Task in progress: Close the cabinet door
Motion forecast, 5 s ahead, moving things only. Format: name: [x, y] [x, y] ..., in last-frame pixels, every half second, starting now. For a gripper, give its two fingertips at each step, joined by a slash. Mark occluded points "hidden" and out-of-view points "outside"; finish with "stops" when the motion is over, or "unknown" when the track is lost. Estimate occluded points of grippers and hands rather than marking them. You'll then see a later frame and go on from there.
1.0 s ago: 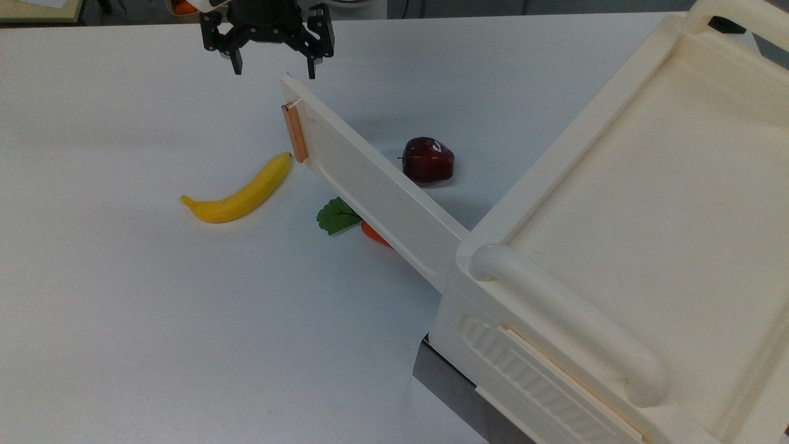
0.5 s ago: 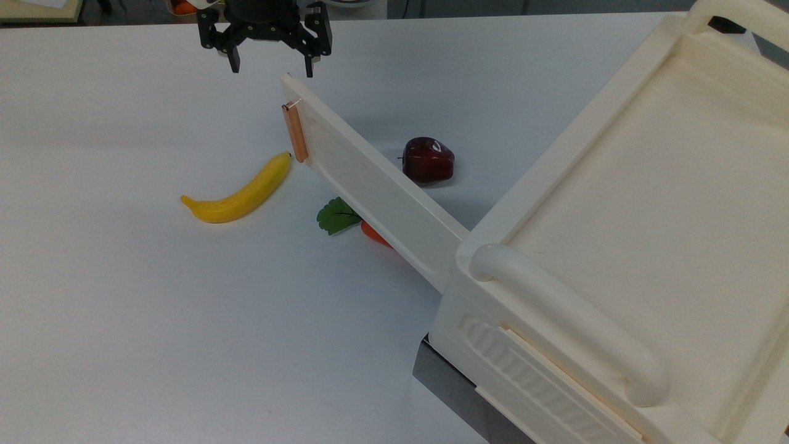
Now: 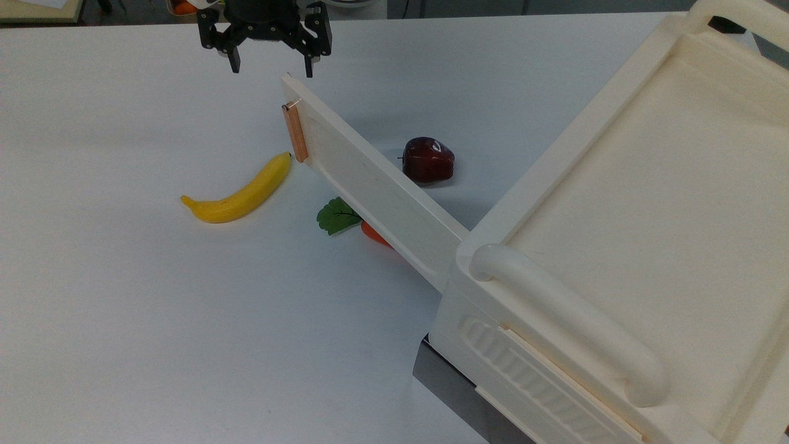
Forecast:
white cabinet door with copper handle: [374, 187] [374, 187] [374, 187] [374, 187] [374, 187] [374, 187] [439, 158] [510, 153] [550, 161] hidden hidden
gripper: [242, 70]/[309, 74] [266, 78]/[287, 80] [273, 74]/[274, 74] [233, 45]/[234, 45] [204, 93]/[205, 93] [286, 131]/[287, 131] [387, 136]/[388, 136] [508, 118]/[509, 118] [569, 103]/[569, 103] [586, 108]/[586, 108] [565, 120]/[566, 120]

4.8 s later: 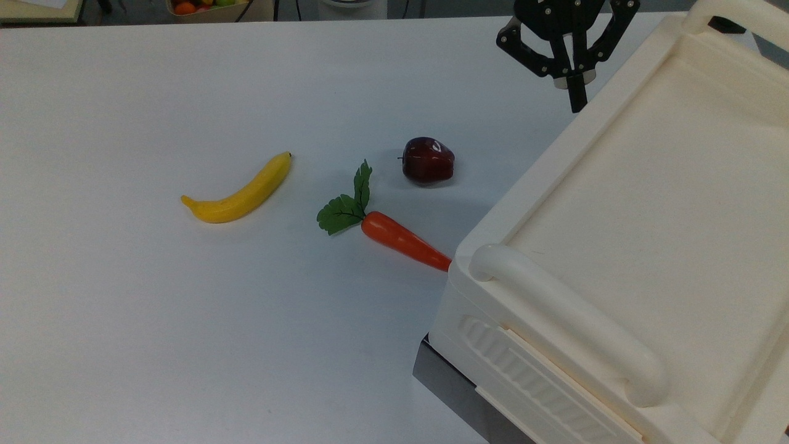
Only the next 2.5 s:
gripper: [583, 110]/[584, 110] [471, 125]/[471, 125] [333, 89]/[333, 89] [315, 46]/[319, 46] [277, 30]/[326, 37] [258, 11]/[324, 22]

